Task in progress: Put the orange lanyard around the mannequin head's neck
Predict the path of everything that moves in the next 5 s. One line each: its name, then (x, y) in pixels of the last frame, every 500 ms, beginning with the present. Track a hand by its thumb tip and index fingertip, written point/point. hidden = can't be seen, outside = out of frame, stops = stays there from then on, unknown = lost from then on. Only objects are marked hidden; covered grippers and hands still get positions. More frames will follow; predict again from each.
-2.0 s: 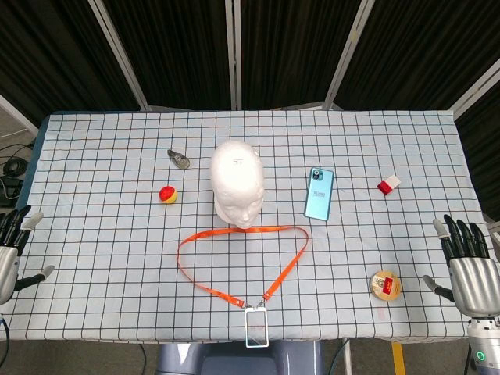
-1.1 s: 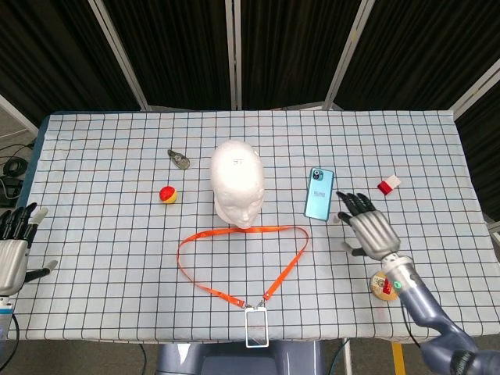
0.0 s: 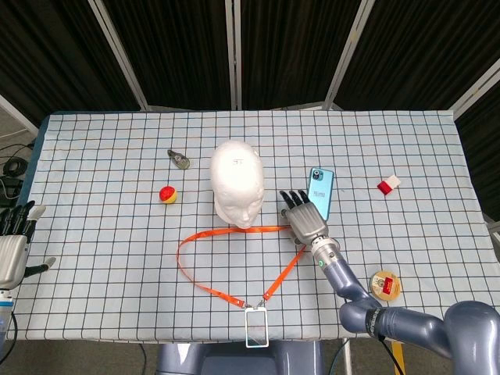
orange lanyard with badge holder: (247, 280) (248, 280) (248, 281) (249, 282) (250, 282) (251, 282) (251, 282) (251, 282) (248, 277) (240, 256) (237, 227)
left robot hand: (54, 259)/(45, 207) (58, 259)/(49, 207) (72, 258)/(66, 206) (143, 246)/(148, 219) (190, 244)/(197, 230) (194, 243)/(200, 232) (197, 245)/(202, 237) (196, 244)/(198, 240) (190, 237)/(193, 234) (173, 217)/(176, 214) (173, 196)/(175, 193)
right robot hand: (295, 237)/(283, 214) (298, 237)/(290, 219) (299, 234)/(291, 220) (300, 234)/(296, 225) (304, 233)/(300, 226) (306, 232)/(302, 226) (306, 233)/(302, 227) (305, 232)/(302, 227) (302, 227)/(299, 223) (294, 215)/(292, 210) (288, 194)/(286, 189)

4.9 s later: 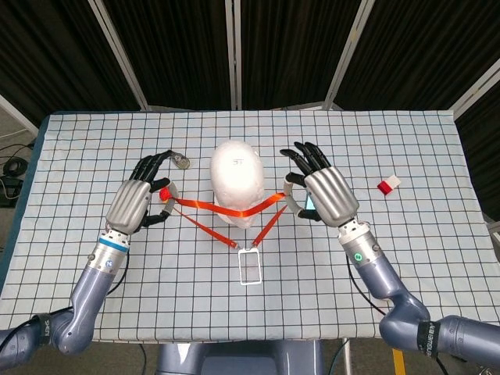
orange lanyard with badge holder: (237, 232) (237, 205) (244, 181) (245, 177) (250, 197) (250, 197) (250, 197) (250, 197) (250, 197) (250, 198) (249, 202)
left robot hand: (173, 201)/(175, 197) (173, 179)/(176, 176) (186, 166)/(182, 157) (188, 164)/(172, 127) (180, 174)/(171, 120) (131, 188)/(123, 132) (84, 234)/(74, 179) (84, 242)/(75, 187) (85, 242)/(76, 187) stops
right robot hand: (287, 199)/(286, 194) (290, 173)/(288, 168) (297, 138)/(298, 133) (304, 128)/(305, 109) (308, 139)/(320, 79) (358, 144)/(352, 106) (334, 210)/(316, 186) (285, 233)/(267, 216) (280, 243)/(262, 227) (279, 248)/(261, 234) (278, 259)/(260, 248)

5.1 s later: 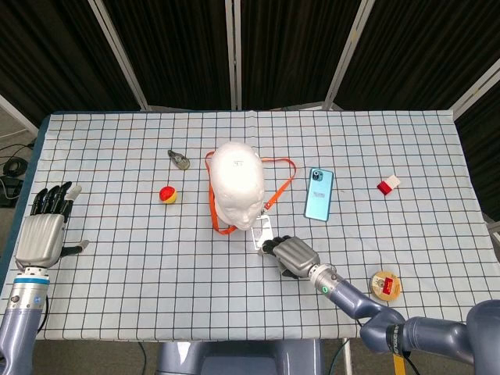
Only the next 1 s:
orange lanyard with badge holder: (249, 203) (247, 217) (245, 233)
right robot hand: (278, 261)/(260, 251) (274, 283)/(255, 273) (276, 303)/(256, 293)

